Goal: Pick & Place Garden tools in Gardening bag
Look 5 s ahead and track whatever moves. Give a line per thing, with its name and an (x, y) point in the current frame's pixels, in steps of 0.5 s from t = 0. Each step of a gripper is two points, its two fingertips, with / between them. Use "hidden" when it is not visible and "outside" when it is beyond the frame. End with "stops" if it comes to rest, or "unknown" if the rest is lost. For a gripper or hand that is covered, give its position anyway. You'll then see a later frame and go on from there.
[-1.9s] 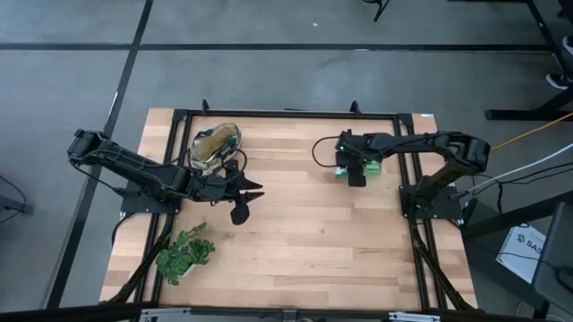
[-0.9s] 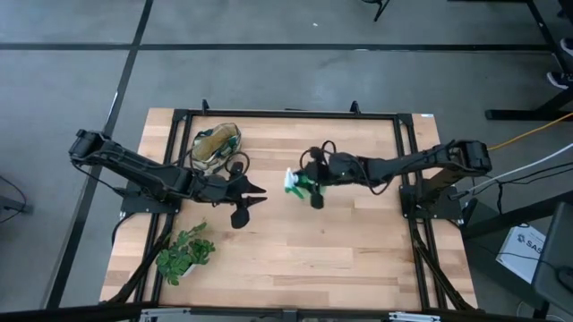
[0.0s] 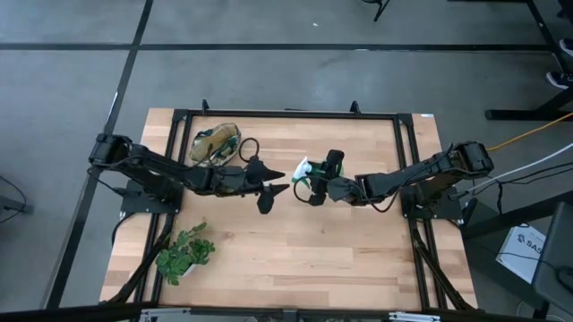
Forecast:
green spray bottle: (317, 174) (319, 175) (318, 176) (315, 177) (313, 180) (307, 180) (290, 162) (265, 143) (252, 136) stops
robot's left gripper: (285, 176)/(288, 186) (289, 174)/(293, 184) (291, 179)/(294, 189) (292, 182)/(294, 191) (291, 183)/(292, 185) (287, 182)/(288, 184) (269, 167)/(271, 169) (241, 152)/(243, 154) (223, 143)/(224, 145) stops
robot's right gripper: (306, 169)/(309, 162) (305, 173)/(307, 166) (303, 175)/(305, 168) (298, 178)/(300, 170) (295, 184)/(297, 173) (296, 187)/(299, 176) (291, 207)/(291, 195) (294, 219)/(292, 207) stops

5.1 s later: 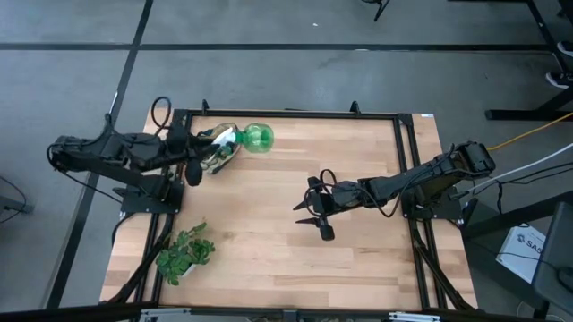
green spray bottle: (250, 138) (232, 130) (213, 132) (212, 135) (211, 142) (214, 146) (232, 149) (251, 152) (263, 155) (272, 157) (272, 157)
patterned gardening bag: (216, 148) (216, 148) (216, 148) (216, 148) (216, 148) (221, 149) (241, 150) (262, 152) (278, 155) (290, 158) (290, 158)
robot's left gripper: (219, 143)/(220, 145) (210, 130)/(211, 132) (194, 133)/(196, 135) (196, 137)/(198, 139) (195, 148)/(198, 150) (202, 154)/(204, 156) (213, 151)/(215, 153) (231, 154)/(232, 155) (254, 160)/(256, 162) (253, 152)/(256, 159) (246, 154)/(248, 163)
robot's right gripper: (296, 222)/(294, 210) (297, 222)/(295, 210) (299, 222)/(297, 211) (299, 222)/(297, 211) (300, 222)/(298, 211) (300, 223)/(298, 211) (300, 223)/(298, 211) (301, 224)/(298, 212) (302, 226)/(299, 214) (315, 217)/(312, 205) (337, 212)/(334, 200)

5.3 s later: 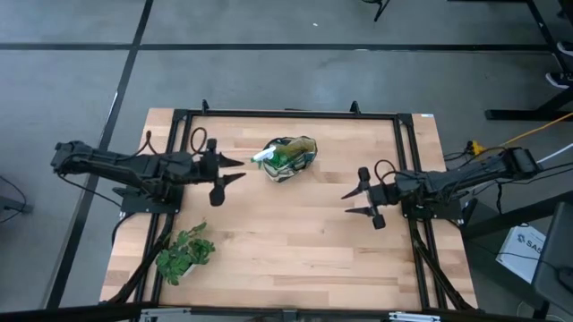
robot's left gripper: (245, 165)/(246, 174) (239, 175)/(239, 183) (230, 181)/(229, 190) (224, 180)/(223, 189) stops
robot's right gripper: (344, 211)/(340, 199) (344, 204)/(342, 192) (342, 198)/(341, 186) stops

